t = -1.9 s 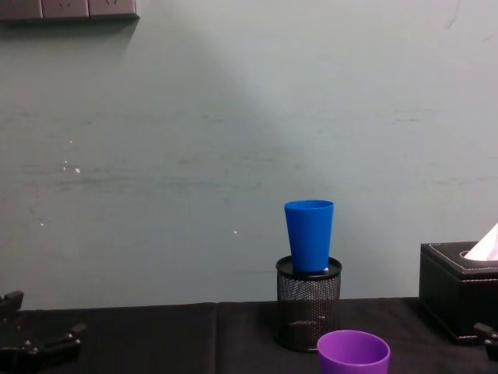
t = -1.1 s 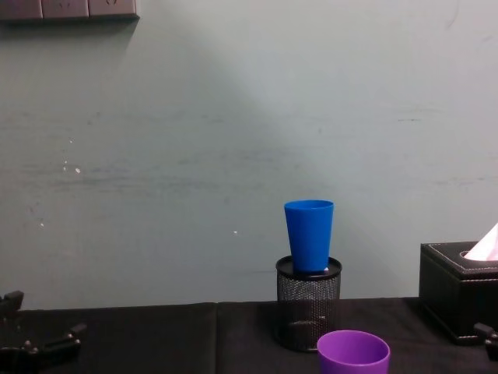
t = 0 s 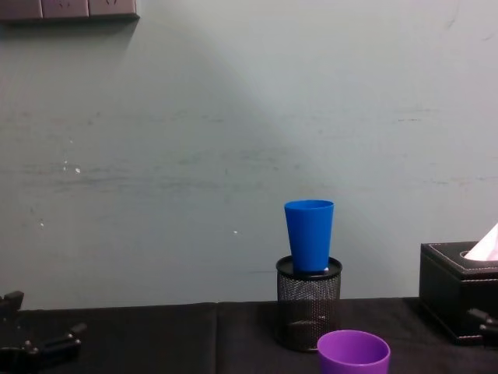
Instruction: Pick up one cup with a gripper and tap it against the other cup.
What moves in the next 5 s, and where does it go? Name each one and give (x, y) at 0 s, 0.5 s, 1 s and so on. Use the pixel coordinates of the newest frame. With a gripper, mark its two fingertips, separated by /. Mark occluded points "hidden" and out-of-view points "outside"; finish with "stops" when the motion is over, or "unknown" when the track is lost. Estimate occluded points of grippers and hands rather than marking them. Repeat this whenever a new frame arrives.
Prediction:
purple plastic cup: (352, 372) (352, 372) (352, 372) (352, 372) (352, 372) (352, 372) (352, 372) (352, 372) (351, 351) (349, 290) (345, 254)
robot's right gripper: (474, 317)/outside (450, 348)/(496, 308) outside outside/(402, 362) outside/(374, 352) outside/(361, 338) outside/(358, 339) (322, 371)/(353, 342) (321, 354)/(350, 327) (319, 265)/(348, 246) (315, 232)/(344, 215)

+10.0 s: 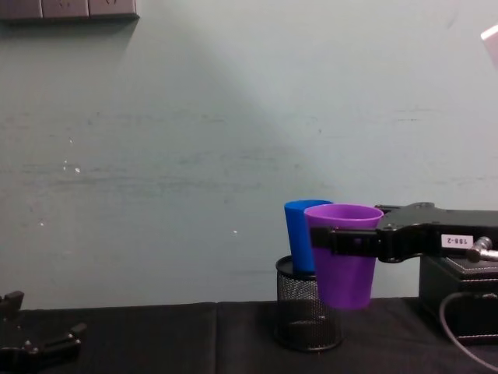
purple plastic cup: (344, 256) (336, 256) (330, 252) (324, 243) (319, 236) (318, 232) stops
robot's right gripper: (313, 235)/(342, 217) (307, 243)/(338, 226) (305, 231)/(338, 219) (297, 225)/(329, 214) (294, 218)/(326, 209) (293, 212)/(324, 204) stops

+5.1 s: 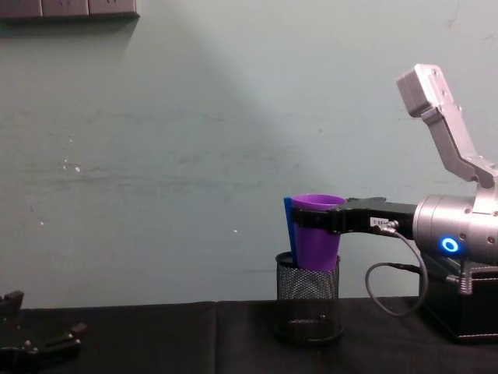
purple plastic cup: (317, 232) (317, 232) (317, 232) (318, 232) (318, 231) (318, 230) (327, 266) (337, 316) (348, 365) (348, 372) (350, 372)
robot's right gripper: (294, 213)/(325, 205) (294, 213)/(325, 205) (294, 213)/(325, 205) (294, 213)/(325, 205) (294, 213)/(325, 205) (294, 210)/(324, 201) (306, 216)/(336, 205) (318, 288)/(349, 269) (317, 354)/(349, 328) (318, 369)/(350, 344) (314, 372)/(354, 341)

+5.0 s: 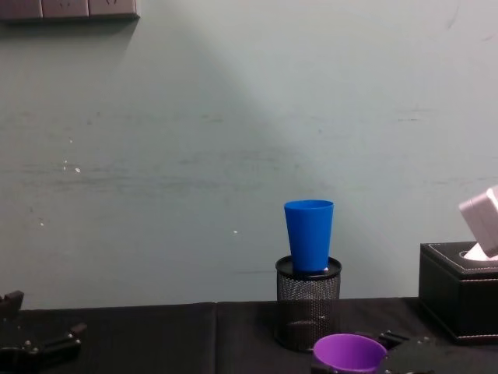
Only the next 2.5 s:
robot's right gripper: (314, 372)/(354, 341) (313, 334)/(358, 302) (367, 284)/(422, 264) (401, 307)/(460, 289) stops

